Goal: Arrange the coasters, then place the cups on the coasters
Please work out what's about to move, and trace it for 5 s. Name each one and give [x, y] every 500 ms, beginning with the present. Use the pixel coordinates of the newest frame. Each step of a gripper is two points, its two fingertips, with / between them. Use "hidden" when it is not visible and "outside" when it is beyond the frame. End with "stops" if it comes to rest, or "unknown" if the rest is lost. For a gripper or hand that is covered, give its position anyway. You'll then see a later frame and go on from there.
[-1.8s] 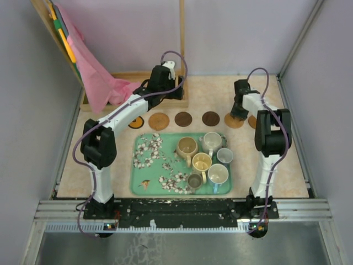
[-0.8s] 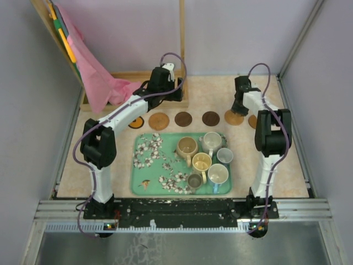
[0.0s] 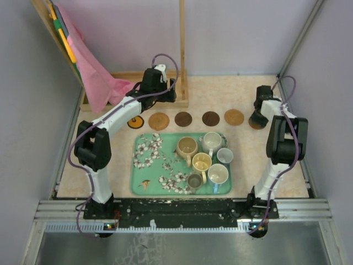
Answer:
robot's left gripper: [161, 95]/[176, 96] [161, 97]/[176, 98] [161, 97]/[176, 98] [161, 97]/[176, 98] [161, 97]/[176, 98] [161, 98]/[176, 98] [161, 98]/[177, 98] [158, 98]/[175, 98] [150, 101]/[168, 101] [147, 107]/[165, 106] [147, 113]/[165, 113]
robot's right gripper: [255, 125]/[260, 127] [256, 122]/[260, 125] [255, 118]/[260, 121] [255, 114]/[260, 116] [256, 113]/[260, 116] [257, 114]/[261, 116] [256, 110]/[260, 113] [247, 97]/[252, 99] [240, 100]/[246, 102] [228, 120]/[234, 121] [220, 147]/[226, 148]

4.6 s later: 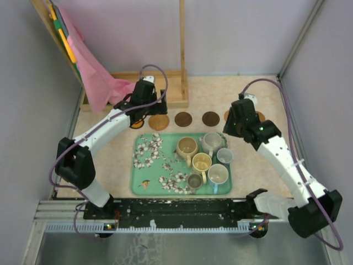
robot's left gripper: [148, 108]/[166, 108] [148, 113]/[166, 113] [147, 115]/[165, 114] [147, 115]/[165, 114] [147, 117]/[165, 117] stops
robot's right gripper: [225, 127]/[231, 129] [220, 154]/[225, 155] [220, 168]/[225, 169] [218, 178]/[223, 179] [218, 186]/[223, 186] [215, 186]/[221, 186] [216, 181]/[222, 181] [216, 168]/[222, 169] [213, 154]/[218, 154] [210, 150]/[214, 151] [210, 152]/[214, 153]

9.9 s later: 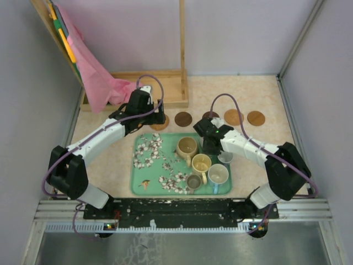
off-white speckled mug: [210, 142] [210, 142] [210, 141] [210, 141] [211, 140] [220, 130] [232, 116] [247, 110] [255, 108] [258, 111] [258, 112]
robot's right gripper: [208, 152]/[212, 153] [209, 151]/[213, 152] [208, 151]/[212, 151] [209, 150]/[212, 150] [210, 148]/[213, 148] [212, 141]/[215, 142] [228, 125]/[231, 126] [247, 117]/[250, 118] [252, 115]/[255, 115] [256, 119]/[259, 120] [256, 120]/[259, 120]

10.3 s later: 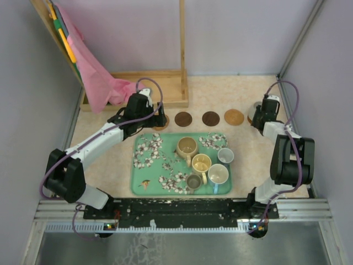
robot's right gripper: [256, 122]/[260, 123] [256, 122]/[261, 124] [253, 116]/[258, 118] [236, 131]/[241, 133] [223, 150]/[228, 151] [213, 158]/[217, 159] [205, 163]/[209, 163] [206, 178]/[210, 178] [204, 189]/[208, 189] [211, 192]/[216, 192] [214, 192]/[221, 193]

